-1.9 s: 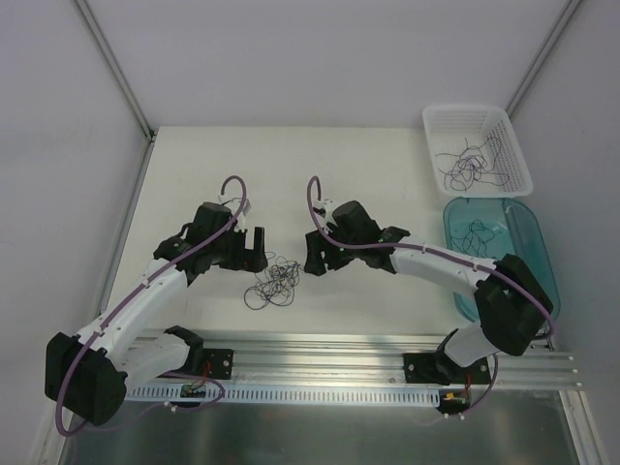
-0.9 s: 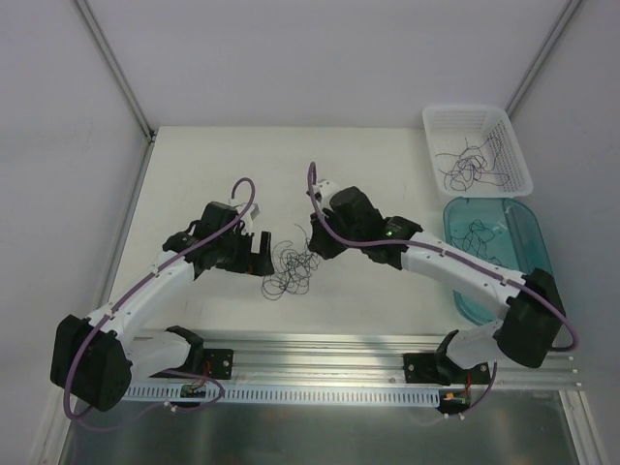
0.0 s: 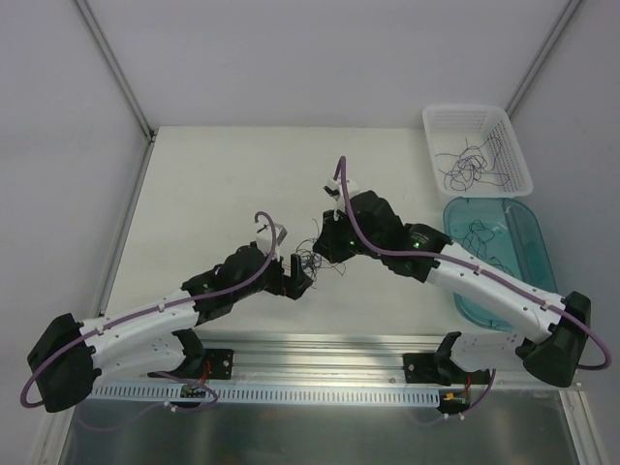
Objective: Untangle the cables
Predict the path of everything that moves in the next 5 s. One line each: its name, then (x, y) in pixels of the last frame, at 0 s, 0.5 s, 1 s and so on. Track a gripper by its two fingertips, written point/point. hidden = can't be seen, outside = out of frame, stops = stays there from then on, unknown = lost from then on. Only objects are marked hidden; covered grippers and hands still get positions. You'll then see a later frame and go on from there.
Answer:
thin purple cable: (311, 262) (307, 251) (290, 245) (266, 248) (269, 250) (272, 251) (275, 253) (276, 256) (277, 252) (319, 237) (364, 220)
thin dark cable: (312, 263) (308, 252) (301, 244) (289, 247) (289, 250) (289, 252) (290, 255) (293, 260) (289, 259) (292, 257) (298, 255)
thin dark cable: (317, 259) (311, 252) (327, 244) (341, 238) (332, 256) (324, 274) (323, 279) (325, 280) (325, 280) (325, 280) (330, 279)
robot's left gripper: (284, 269)/(311, 280) (298, 264)/(298, 264) (251, 256)/(252, 256) (216, 256)/(217, 255) (196, 238)/(197, 238) (238, 247)/(239, 247) (247, 250)/(248, 250) (249, 254)/(250, 254) (243, 255)/(248, 255) (236, 263)/(261, 261) (251, 270)/(276, 268)
robot's right gripper: (314, 247)/(314, 247) (320, 249)/(320, 249) (393, 234)/(393, 234) (418, 243)/(418, 243) (405, 261)/(405, 261) (347, 272)/(364, 263) (290, 268)/(302, 256) (268, 259)/(277, 245) (284, 256)/(284, 256) (329, 242)/(329, 242) (369, 217)/(369, 217)

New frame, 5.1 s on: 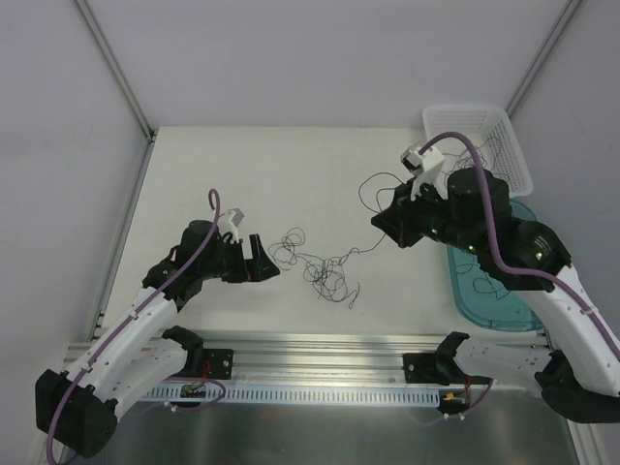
thin purple cable: (371, 217) (377, 228) (376, 233) (384, 234) (401, 234) (419, 233) (438, 179) (476, 138) (474, 160) (470, 165) (470, 165)
thin dark cable: (298, 255) (311, 263) (310, 264) (308, 263) (297, 265) (285, 268) (283, 264) stops
robot's left gripper: (254, 271)/(279, 270) (309, 271)/(330, 290) (323, 267)/(341, 287) (331, 268)/(332, 269) (305, 259)/(305, 259) (273, 252)/(292, 253) (235, 237)/(268, 234) (212, 247)/(245, 247) (210, 248)/(244, 248) (213, 248)/(247, 249) (223, 253)/(255, 254)
robot's right gripper: (373, 218)/(373, 218) (367, 232)/(367, 232) (371, 234)/(371, 234) (378, 242)/(378, 242) (430, 249)/(430, 249) (421, 220)/(421, 220) (454, 141)/(454, 141) (510, 88)/(510, 88) (459, 140)/(478, 152) (395, 165)/(421, 168) (335, 258)/(353, 258)

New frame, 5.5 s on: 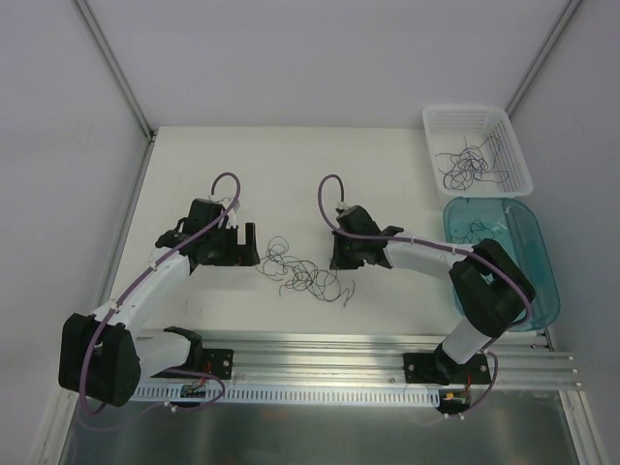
thin dark cable: (283, 264) (288, 267) (310, 288) (320, 303) (316, 297) (271, 261) (220, 230) (256, 245) (278, 253) (282, 249) (291, 243)
thin dark cable: (323, 281) (311, 266) (334, 278) (345, 296) (346, 296) (374, 297) (417, 310) (386, 303) (369, 295) stops
robot's left gripper: (229, 259)/(259, 260) (231, 261)/(261, 261) (239, 265)/(267, 263) (280, 284)/(307, 289) (306, 292)/(309, 293) (238, 248)/(239, 248) (183, 228)/(184, 228) (234, 237)/(234, 237) (254, 242)/(255, 242) (256, 242)/(257, 243) (250, 241)/(251, 241)
robot's right gripper: (331, 267)/(331, 267) (317, 223)/(317, 223) (337, 231)/(337, 231) (351, 256)/(351, 256) (358, 261)/(358, 261) (399, 258)/(399, 258) (440, 252)/(440, 252) (378, 235)/(379, 235) (334, 254)/(350, 250) (307, 250)/(318, 248) (344, 232)/(344, 232)

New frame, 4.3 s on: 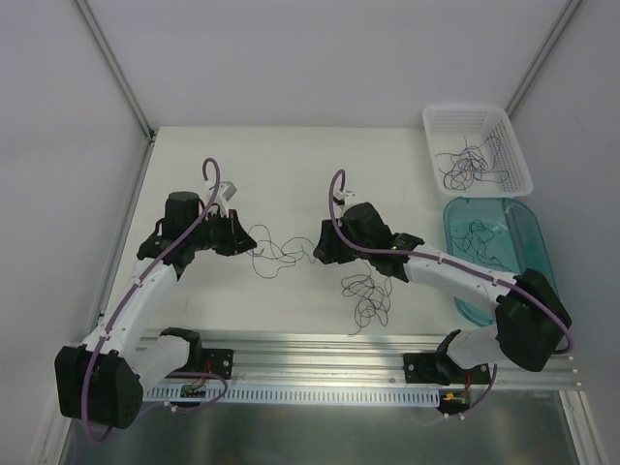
thin dark cable: (279, 252) (287, 246) (300, 232) (351, 246) (335, 243) (329, 250) (324, 245) (364, 244) (343, 246) (357, 247) (346, 244)
robot's left gripper: (256, 242)/(256, 242) (254, 242)/(256, 242) (244, 238)/(246, 238) (216, 244)/(224, 242) (258, 232)/(281, 243) (311, 247)/(327, 272) (332, 259)/(337, 264) (294, 264)/(297, 265) (298, 265)/(319, 278) (319, 263)/(337, 280) (342, 265)/(344, 268)
robot's right gripper: (314, 253)/(328, 250) (317, 245)/(317, 245) (379, 213)/(379, 213) (394, 210)/(394, 210) (360, 203)/(360, 203) (343, 208)/(343, 208) (347, 211)/(347, 211) (384, 205)/(384, 205) (380, 207)/(380, 207) (373, 207)/(373, 207) (372, 208)/(372, 208)

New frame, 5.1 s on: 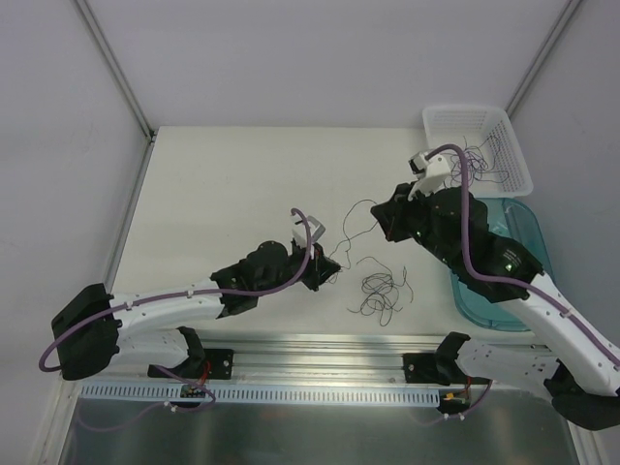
thin dark cable: (344, 244) (335, 247) (323, 278) (322, 286) (316, 286) (296, 253) (286, 230) (286, 233) (301, 271) (287, 282) (282, 282)
robot's left gripper: (340, 265)/(341, 265) (308, 234)/(309, 234) (308, 261)/(308, 262) (307, 268)/(307, 268) (306, 264)/(307, 264) (265, 252)/(265, 251) (187, 230)/(188, 230) (204, 230)/(205, 229) (262, 266)/(275, 263) (243, 263)/(270, 256) (188, 251)/(224, 244)
robot's right gripper: (374, 207)/(374, 207) (394, 220)/(394, 220) (355, 242)/(372, 239) (339, 252)/(356, 250) (308, 275)/(321, 274) (338, 271)/(338, 271) (396, 235)/(396, 235) (382, 235)/(382, 235) (320, 253)/(320, 253) (289, 265)/(296, 263) (263, 286)/(289, 272)

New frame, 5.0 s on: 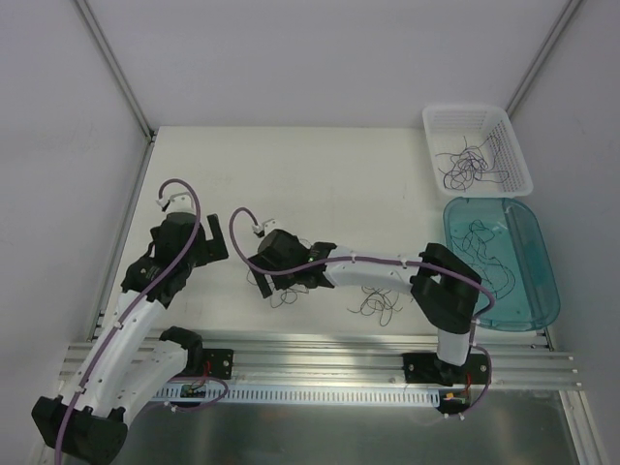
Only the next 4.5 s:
thin dark cable: (282, 282) (281, 269) (291, 259) (357, 220) (466, 245) (478, 262) (478, 272) stops
thin dark cable: (381, 293) (381, 293) (381, 293) (381, 293) (381, 293) (381, 293) (381, 293) (380, 293) (374, 291) (345, 284)
robot's left gripper: (184, 250)/(221, 243) (166, 256)/(203, 244) (168, 255)/(205, 245) (170, 255)/(207, 245) (174, 254)/(210, 244) (174, 254)/(211, 245) (176, 255)/(213, 245) stops
robot's right gripper: (262, 287)/(289, 272) (274, 288)/(290, 279) (295, 272)/(295, 272) (372, 212)/(372, 212) (487, 245)/(487, 245) (487, 264)/(503, 280) (457, 241)/(485, 258) (386, 272)/(407, 275) (372, 287)/(386, 287) (336, 274)/(336, 274)

